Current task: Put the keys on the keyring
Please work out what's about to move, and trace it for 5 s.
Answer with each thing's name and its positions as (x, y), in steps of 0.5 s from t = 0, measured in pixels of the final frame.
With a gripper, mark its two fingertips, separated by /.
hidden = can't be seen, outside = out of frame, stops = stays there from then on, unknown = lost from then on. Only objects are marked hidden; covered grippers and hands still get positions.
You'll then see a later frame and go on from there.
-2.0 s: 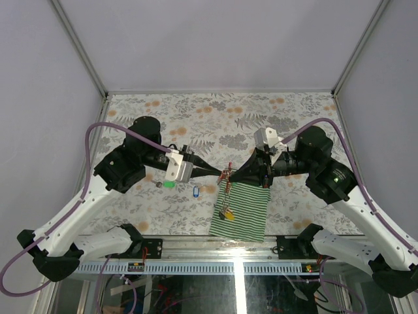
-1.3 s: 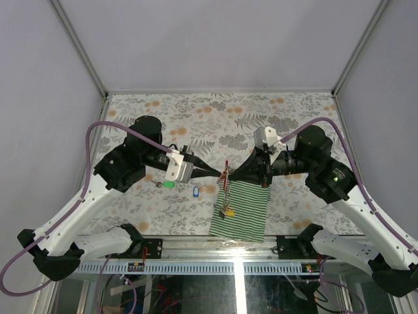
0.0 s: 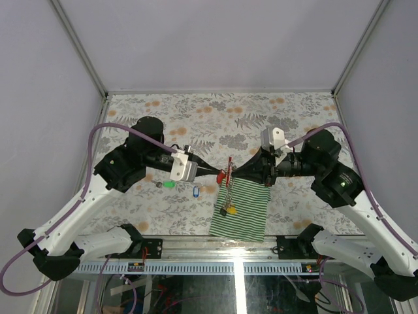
large keyring with red handle and keys: (229, 184) (238, 180) (242, 180) (243, 182) (243, 183) (243, 182) (243, 182) (243, 183) (233, 187) (227, 190) (225, 190)
key with red tag: (221, 176) (210, 192) (204, 197) (201, 196) (201, 196) (201, 196) (202, 193) (207, 184) (215, 179) (219, 180) (221, 183)
robot's left gripper: (221, 173)/(221, 173) (209, 191)/(209, 191) (205, 196)/(205, 196) (199, 181)/(202, 183) (199, 182)/(205, 184) (200, 188)/(204, 190) (202, 191)/(202, 191) (210, 179)/(210, 179) (216, 172)/(216, 172) (220, 178)/(220, 178) (222, 181)/(222, 181)
robot's right gripper: (232, 173)/(232, 173) (241, 168)/(241, 168) (244, 168)/(244, 168) (245, 170)/(245, 170) (246, 170)/(246, 170) (246, 170)/(246, 170) (246, 170)/(246, 170) (246, 172)/(246, 172) (235, 179)/(235, 179) (229, 181)/(229, 181) (227, 181)/(227, 181)

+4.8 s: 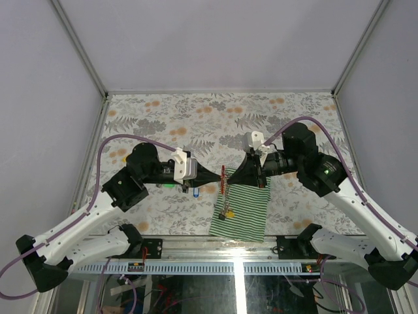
large keyring with red handle and keys: (225, 190) (225, 190) (225, 190) (225, 190) (226, 190) (225, 189) (225, 182) (227, 182) stops
robot's left gripper: (222, 179)/(222, 179) (222, 181)/(222, 181) (223, 182)/(223, 182) (223, 182)/(223, 182) (223, 183)/(223, 183) (223, 183)/(223, 183) (222, 175)/(222, 178) (219, 173)/(219, 179) (220, 169)/(220, 177) (226, 170)/(226, 177) (229, 174)/(229, 177)
robot's right gripper: (228, 181)/(228, 181) (227, 180)/(227, 180) (227, 181)/(227, 181) (227, 181)/(227, 181) (227, 180)/(227, 180) (227, 179)/(227, 179) (227, 169)/(227, 169) (229, 170)/(229, 170) (230, 173)/(230, 173) stops

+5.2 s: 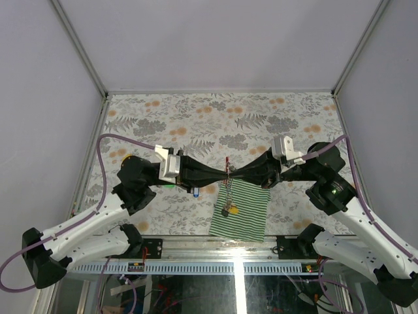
large keyring with red handle and keys: (229, 184) (229, 184) (218, 186) (215, 189) (216, 186) (216, 185) (219, 185) (219, 184) (219, 184) (221, 185) (222, 187)
key with red tag: (225, 180) (224, 181) hidden hidden hidden hidden hidden hidden (217, 180) (218, 182) (219, 184)
robot's left gripper: (229, 175)/(229, 175) (228, 174)/(228, 175) (219, 176)/(219, 176) (214, 178)/(214, 178) (213, 177)/(213, 177) (213, 177)/(213, 177) (213, 176)/(213, 176) (213, 171)/(212, 179) (216, 169)/(217, 177) (218, 175)/(218, 182) (220, 176)/(220, 181)
robot's right gripper: (229, 174)/(229, 174) (235, 180)/(235, 172) (232, 181)/(233, 173) (222, 178)/(223, 169) (218, 181)/(218, 172) (215, 180)/(215, 174) (214, 177)/(214, 177) (218, 175)/(218, 175) (221, 175)/(221, 175) (223, 177)/(223, 177) (224, 178)/(224, 178)

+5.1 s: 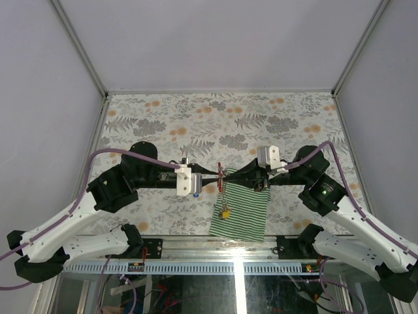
large keyring with red handle and keys: (223, 188) (223, 186) (224, 185) (225, 184) (228, 183) (229, 183) (227, 184) (230, 179) (226, 180) (222, 182) (222, 182)
key with red tag: (219, 184) (220, 182) (221, 179) (222, 176) (225, 177) (227, 178) (224, 183) (229, 177) hidden hidden hidden
robot's left gripper: (220, 177)/(220, 180) (220, 179)/(220, 179) (222, 177)/(222, 177) (220, 172)/(220, 179) (226, 169)/(227, 175) (229, 173)/(230, 176) (230, 176)/(230, 176) (229, 170)/(229, 171) (221, 174)/(221, 174) stops
robot's right gripper: (224, 178)/(224, 178) (225, 178)/(225, 178) (225, 173)/(225, 173) (228, 172)/(228, 172) (229, 172)/(229, 172) (229, 173)/(229, 173) (231, 176)/(231, 171) (233, 179)/(233, 172) (229, 177)/(230, 168) (223, 177)/(224, 168) (221, 174)/(221, 172)

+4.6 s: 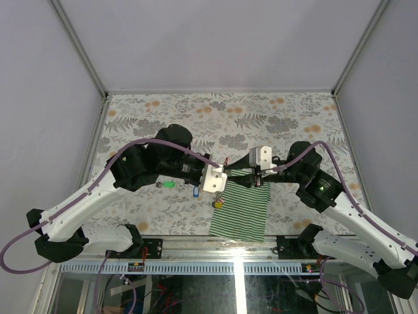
large keyring with red handle and keys: (221, 183) (222, 181) (223, 182) (224, 184) (225, 185) (226, 185) (227, 185) stops
key with red tag: hidden hidden hidden (223, 182) (224, 182) (225, 183) (227, 183) (228, 181) (233, 182) (228, 182) (226, 180)
robot's left gripper: (220, 174)/(220, 174) (220, 173)/(220, 173) (220, 168)/(219, 173) (221, 171)/(221, 178) (224, 171)/(224, 178) (224, 173)/(224, 179) (224, 177)/(224, 177) (225, 176)/(225, 176) (224, 174)/(225, 178) (228, 172)/(228, 177) (230, 175)/(230, 176)
robot's right gripper: (222, 177)/(223, 168) (221, 173)/(221, 173) (223, 172)/(223, 172) (227, 173)/(227, 173) stops

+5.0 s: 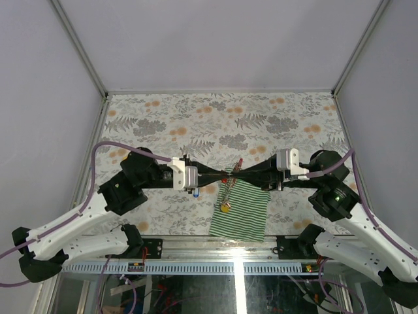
large keyring with red handle and keys: (230, 184) (228, 179) (225, 176) (223, 176) (221, 177) (219, 177) (220, 178) (221, 179) (222, 180) (223, 180) (225, 181)
robot's left gripper: (230, 175)/(230, 175) (226, 169)/(226, 169) (221, 168)/(221, 168) (220, 167)/(220, 167) (219, 167)/(219, 167) (218, 166)/(218, 167) (218, 166)/(218, 166) (217, 167)/(217, 167) (218, 165)/(218, 169) (219, 172)/(220, 178) (222, 168)/(223, 173)
robot's right gripper: (231, 174)/(231, 174) (233, 177)/(234, 167) (231, 171)/(233, 160) (232, 169)/(236, 156) (227, 169)/(230, 158) (222, 171)/(224, 163) (220, 170)/(221, 164) (219, 168)/(219, 165) (220, 167)/(220, 167) (226, 171)/(226, 171) (228, 168)/(228, 168)

